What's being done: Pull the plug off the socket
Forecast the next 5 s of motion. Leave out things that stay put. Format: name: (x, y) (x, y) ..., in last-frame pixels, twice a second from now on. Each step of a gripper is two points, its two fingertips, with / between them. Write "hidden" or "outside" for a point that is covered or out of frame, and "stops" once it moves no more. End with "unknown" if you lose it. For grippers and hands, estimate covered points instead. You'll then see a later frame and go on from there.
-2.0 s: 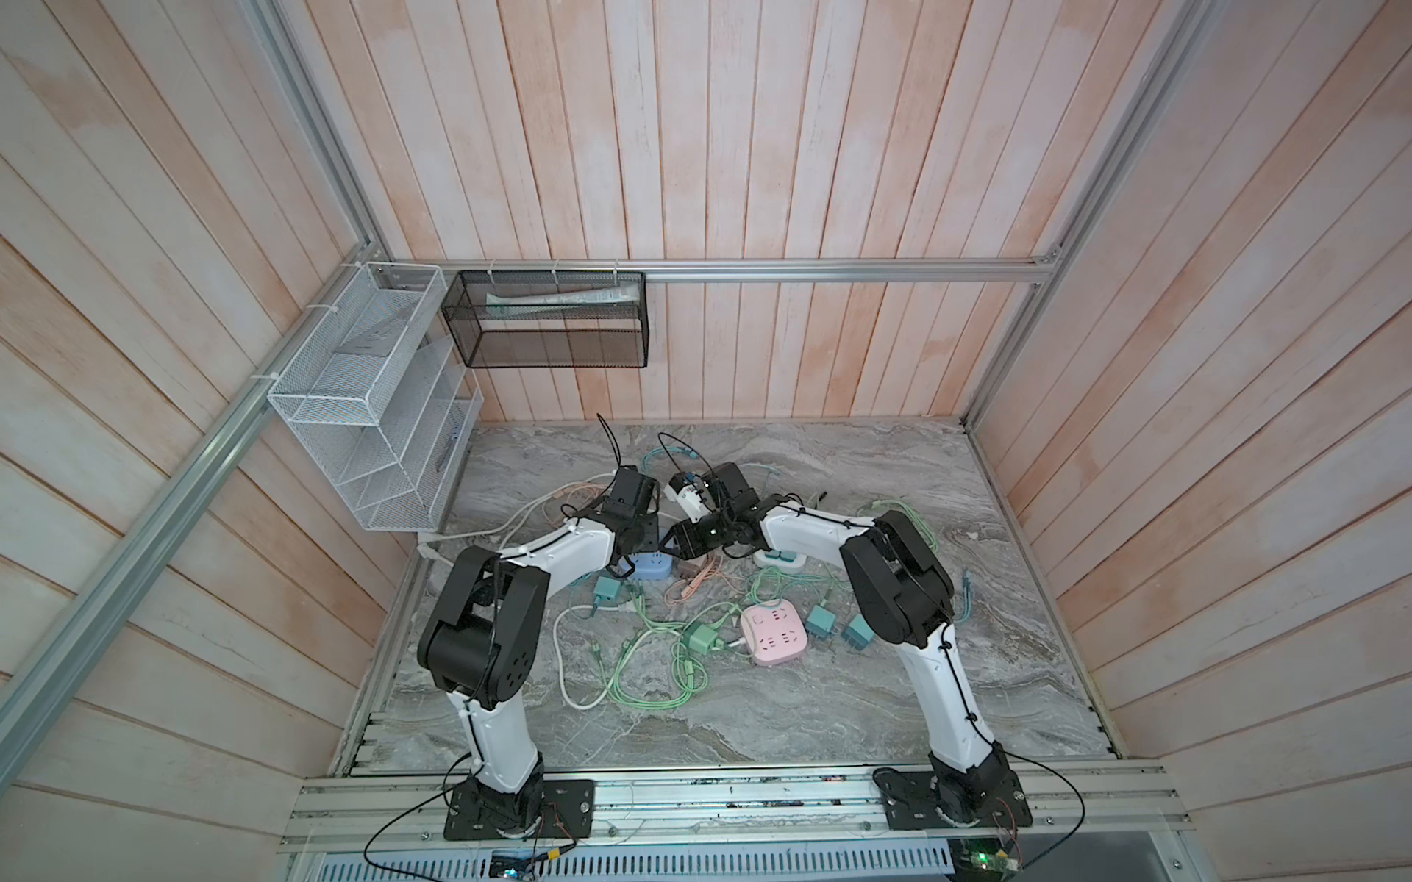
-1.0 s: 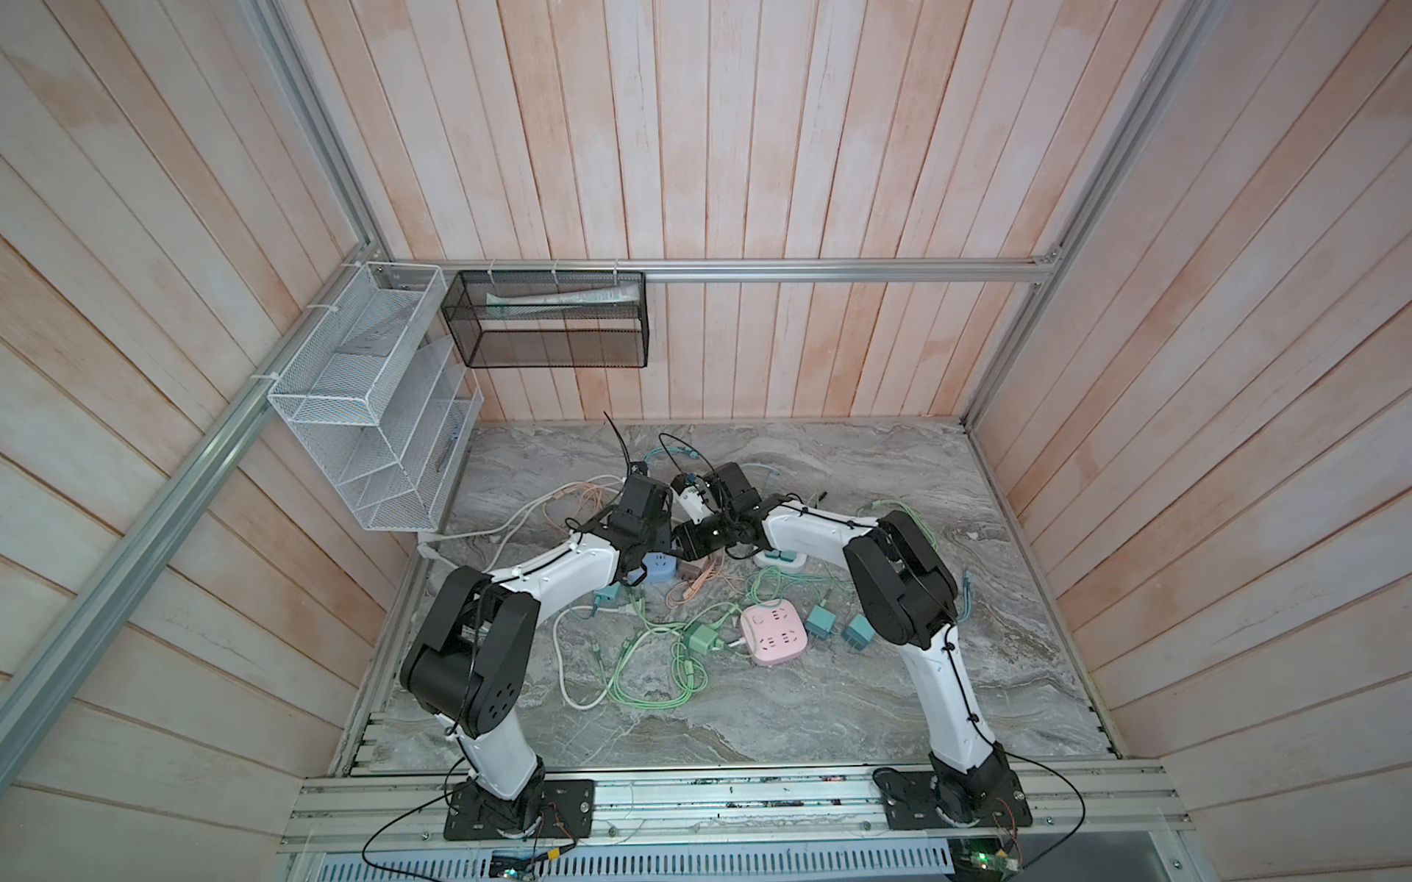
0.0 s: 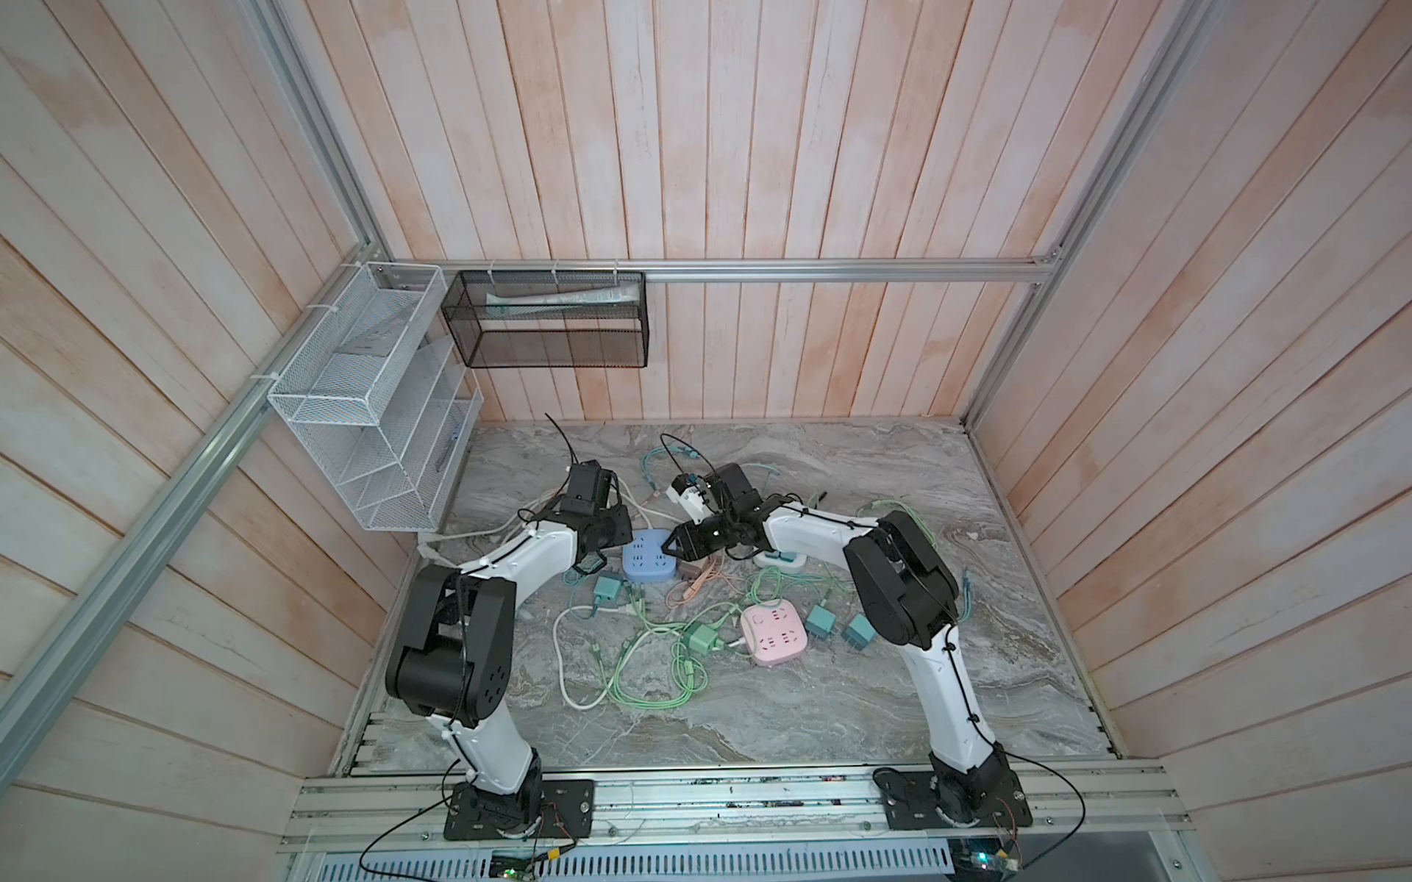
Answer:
robot's left gripper: (605, 529)/(626, 524) (602, 532)/(622, 527) (595, 537)/(626, 530) (591, 537)/(630, 529) (594, 515)/(643, 509) (624, 512)/(673, 515) (676, 510)/(722, 527) (722, 521)/(763, 544) (748, 530)/(779, 551) (765, 538)/(793, 558) (774, 541)/(801, 560)
robot's right gripper: (665, 555)/(677, 549) (665, 554)/(677, 549) (664, 553)/(677, 548) (664, 553)/(681, 545) (678, 553)/(701, 542) (692, 529)/(719, 514) (753, 521)/(786, 510) (800, 535)/(835, 533) (810, 554)/(838, 556) stops

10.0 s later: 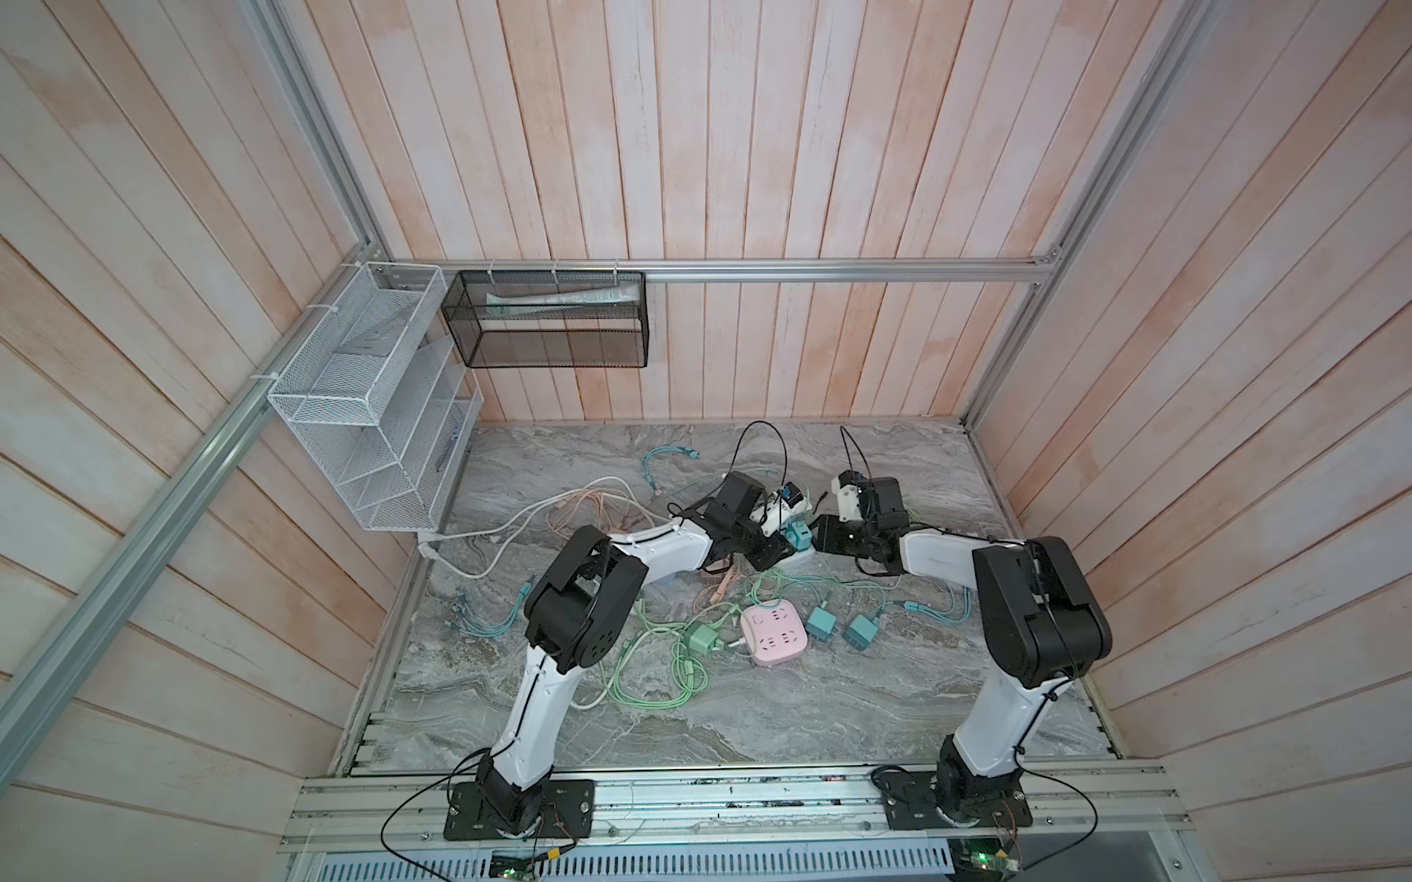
teal plug with black cable: (790, 536) (788, 536) (786, 533) (785, 525) (785, 523) (763, 514) (740, 507) (728, 516) (741, 514) stops
robot's left gripper: (780, 535)/(793, 549) (777, 535)/(790, 550) (774, 534)/(788, 548) (777, 522)/(790, 537) (775, 520)/(788, 535) (753, 513)/(768, 526) (724, 508)/(740, 515) (723, 517)/(738, 521) (716, 515)/(742, 521) (710, 514)/(741, 522) (728, 522)/(760, 536)

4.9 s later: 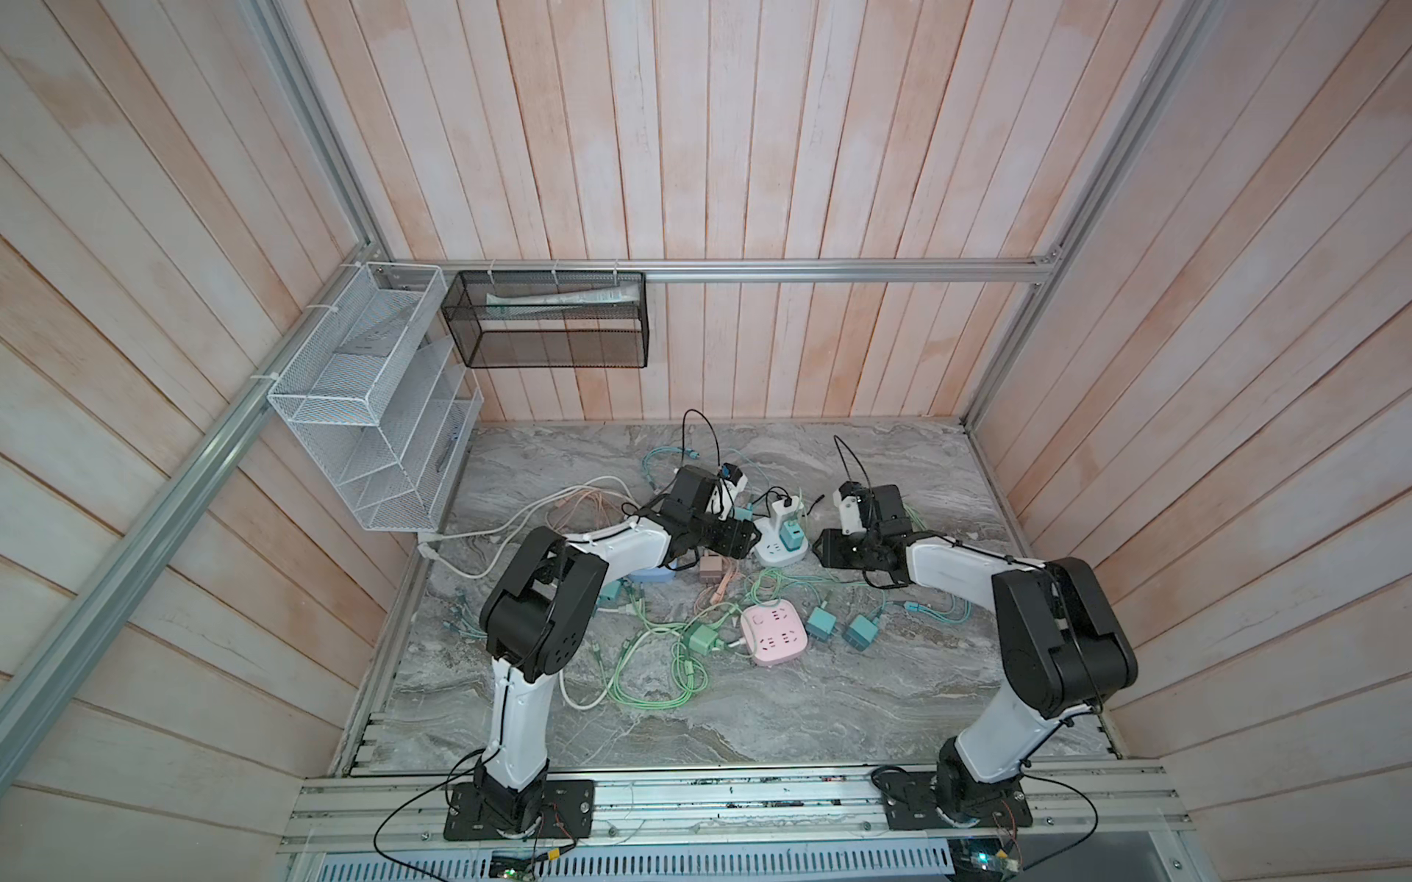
robot's right gripper: (814, 548)/(833, 549) (797, 557)/(815, 554) (786, 546)/(806, 542) stops

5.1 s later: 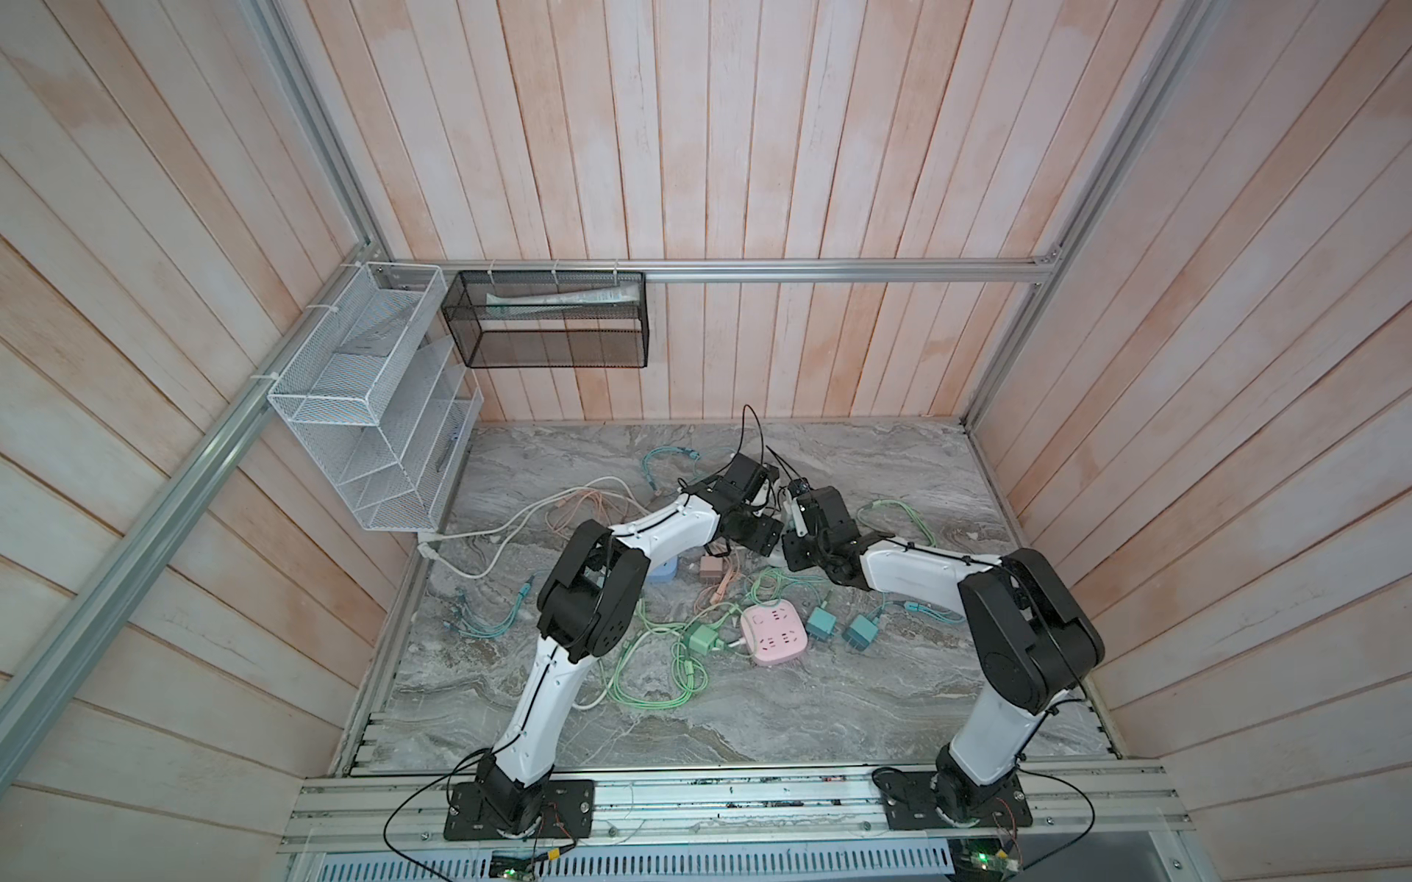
teal plug: hidden hidden hidden (810, 534) (830, 543) (838, 551) (838, 558) (838, 560) hidden (838, 562) (838, 562)
robot's right gripper: (790, 540)/(801, 536) (791, 539)/(803, 536) (796, 527)/(808, 525) (805, 532)/(816, 531) (824, 546)/(835, 547) (834, 550)/(845, 552) (836, 555)/(859, 561) (836, 539)/(867, 545) (804, 537)/(845, 536) (788, 524)/(831, 519) (785, 515)/(820, 509)

